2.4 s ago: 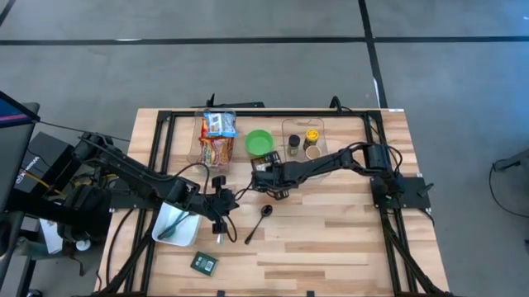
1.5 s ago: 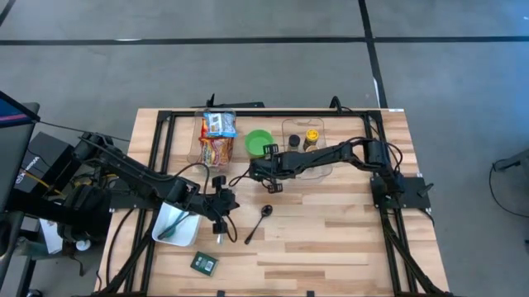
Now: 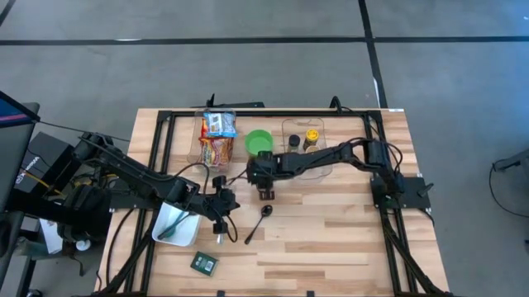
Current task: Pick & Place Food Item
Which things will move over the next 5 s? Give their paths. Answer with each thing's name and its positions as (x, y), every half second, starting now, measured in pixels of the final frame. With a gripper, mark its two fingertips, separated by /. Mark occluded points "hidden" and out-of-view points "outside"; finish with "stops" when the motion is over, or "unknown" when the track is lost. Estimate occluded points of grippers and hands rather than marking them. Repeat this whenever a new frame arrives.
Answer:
robot's right gripper: (258, 181)/(258, 175) (257, 178)/(258, 168) (254, 180)/(255, 169) (254, 179)/(255, 167) (256, 178)/(258, 166) (259, 175)/(259, 169) (259, 173)/(259, 172) (258, 174)/(258, 174) (258, 171)/(259, 166) stops

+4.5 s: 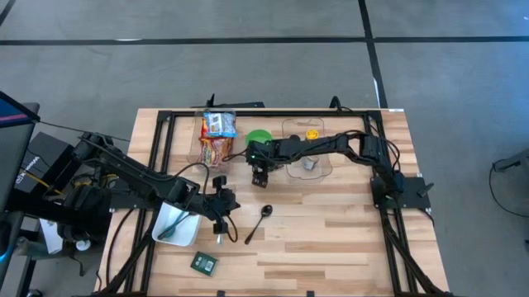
robot's right gripper: (256, 174)/(260, 162) (254, 177)/(259, 165) (257, 176)/(262, 164) (258, 175)/(262, 166) (260, 172)/(261, 169) (259, 170)/(259, 170) (263, 171)/(263, 171) (265, 173)/(265, 173) (273, 180)/(273, 180) (282, 187)/(282, 187) (286, 196)/(286, 196)

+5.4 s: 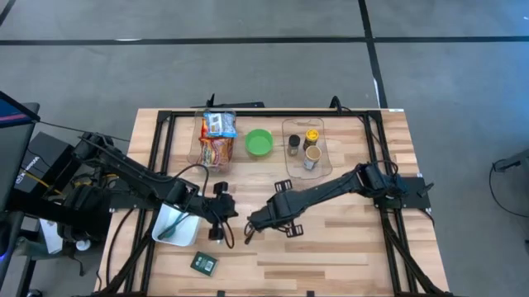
brown and orange snack packet: hidden (306, 218) (308, 219) hidden hidden hidden hidden hidden (298, 179) (298, 181) (298, 174)
robot's left gripper: (238, 215)/(238, 215) (240, 210)/(240, 210) (243, 203)/(243, 203) (246, 196)/(246, 196) stops
robot's right gripper: (290, 205)/(290, 205) (293, 214)/(293, 214) (293, 215)/(293, 215) (296, 215)/(296, 215) (298, 212)/(298, 212) (305, 195)/(305, 195) (314, 174)/(314, 174) (314, 168)/(314, 168) (296, 172)/(296, 172) (295, 178)/(295, 178) (297, 167)/(297, 167)

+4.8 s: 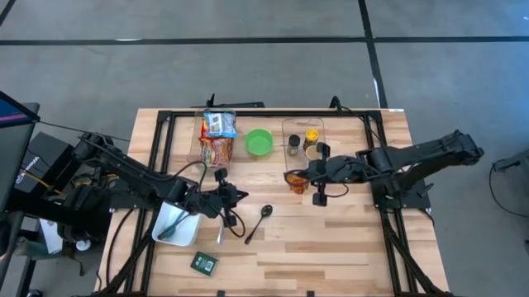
brown and orange snack packet: (298, 182) (298, 162) (299, 160) (302, 162) (303, 165) (303, 167) stops
robot's right gripper: (297, 175)/(297, 175) (298, 156)/(298, 156) (298, 154)/(298, 154) (302, 154)/(302, 154) (302, 157)/(302, 157) (303, 161)/(303, 161) (302, 163)/(302, 163) (302, 164)/(303, 161) (301, 165)/(304, 160) (295, 162)/(299, 154) (293, 162)/(295, 159)

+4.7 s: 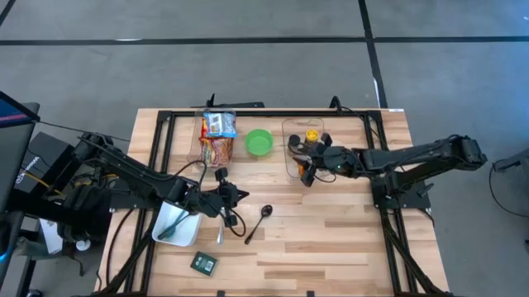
robot's left gripper: (249, 194)/(249, 194) (249, 194)/(249, 194) (251, 194)/(251, 194) (254, 199)/(254, 199) (255, 203)/(255, 203) (255, 203)/(255, 203) (255, 203)/(255, 203) (255, 203)/(255, 203) (255, 203)/(255, 203) (255, 203)/(255, 203) (259, 205)/(259, 205)
robot's right gripper: (293, 158)/(297, 150) (293, 173)/(293, 173) (294, 184)/(294, 184) (297, 186)/(297, 186) (295, 194)/(295, 194) (303, 198)/(303, 198) (306, 216)/(306, 216) (312, 208)/(312, 208) (312, 206)/(312, 206) (322, 202)/(322, 202) (323, 195)/(323, 195)

